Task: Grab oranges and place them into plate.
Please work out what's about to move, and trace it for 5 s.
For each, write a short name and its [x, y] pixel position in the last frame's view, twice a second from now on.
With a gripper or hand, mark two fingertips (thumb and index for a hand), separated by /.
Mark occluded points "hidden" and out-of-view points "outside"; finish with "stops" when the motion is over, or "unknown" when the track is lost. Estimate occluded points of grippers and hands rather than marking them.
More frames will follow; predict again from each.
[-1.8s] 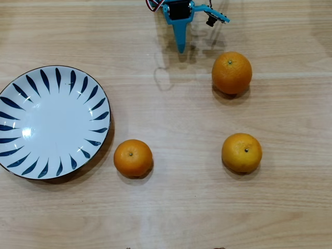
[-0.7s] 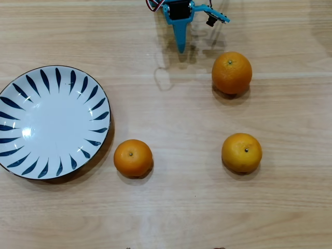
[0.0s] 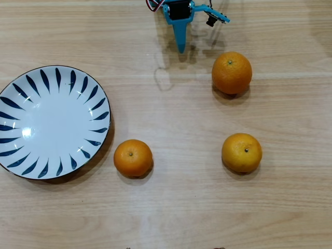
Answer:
gripper: [181, 54]/[181, 54] [180, 52]/[180, 52] [179, 8]/[179, 9] outside [215, 5]/[215, 5] [235, 24]/[234, 24] [238, 29]/[235, 30] [258, 36]/[218, 46] [260, 59]/[223, 69] [254, 69]/[218, 79] [251, 73]/[217, 82]

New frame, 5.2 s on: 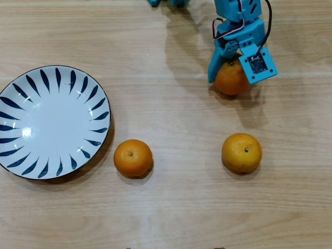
large orange: [233, 74] [232, 74] [194, 71] [132, 64] [69, 67] [33, 89] [22, 97] [19, 100] stops
human hand: outside outside outside outside outside [308, 48]/[314, 62] [316, 48]/[321, 62] [328, 49]/[331, 62] outside outside outside
gripper: [250, 75]/[224, 82] [251, 75]/[226, 82] [218, 77]/[191, 85] [145, 72]/[115, 69] [90, 78]/[59, 73] [49, 102]/[19, 97] [46, 106]/[10, 100] [48, 105]/[6, 98] [108, 107]/[106, 107] [196, 106]/[196, 106] [248, 123]/[248, 123]

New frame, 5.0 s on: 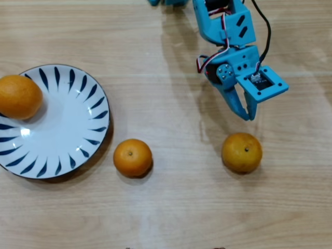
yellowish orange: [242, 153] [242, 153] [242, 153] [242, 153] [242, 153] [245, 155] [244, 155] [246, 154] [201, 126] [144, 92] [88, 57]
gripper: [248, 123]/[248, 123] [261, 123]/[256, 125] [267, 124]/[237, 136] [265, 137]/[236, 149] [266, 148]/[237, 159] [268, 158]/[239, 169] [266, 157]/[237, 167] [265, 156]/[242, 163] [271, 152]/[250, 160] [202, 121]/[177, 125] [107, 69]/[84, 65]

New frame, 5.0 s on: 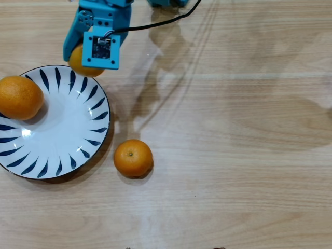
yellowish orange: [88, 57] [68, 84] [65, 94] [71, 94] stops
gripper: [107, 69]/[84, 65] [83, 99]/[61, 96] [78, 106]/[51, 101] [93, 110]/[65, 105] [162, 114]/[162, 114] [165, 110]/[165, 110] [148, 156]/[147, 156] [149, 159]/[120, 156] [154, 153]/[127, 150] [154, 164]/[128, 160] [153, 164]/[134, 162]

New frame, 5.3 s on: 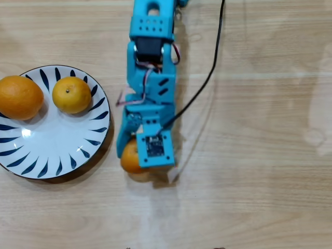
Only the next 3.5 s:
small orange: [139, 155] [76, 108] [54, 127] [43, 139] [60, 139] [53, 141] stops
human hand: outside outside [327, 93]/[331, 105] [322, 82]/[331, 95] outside outside outside outside
gripper: [152, 159]/[131, 158] [89, 108]/[66, 104] [67, 137]/[46, 133] [61, 140]/[25, 133] [82, 113]/[78, 113] [169, 75]/[169, 75] [180, 61]/[180, 61] [183, 55]/[183, 55]

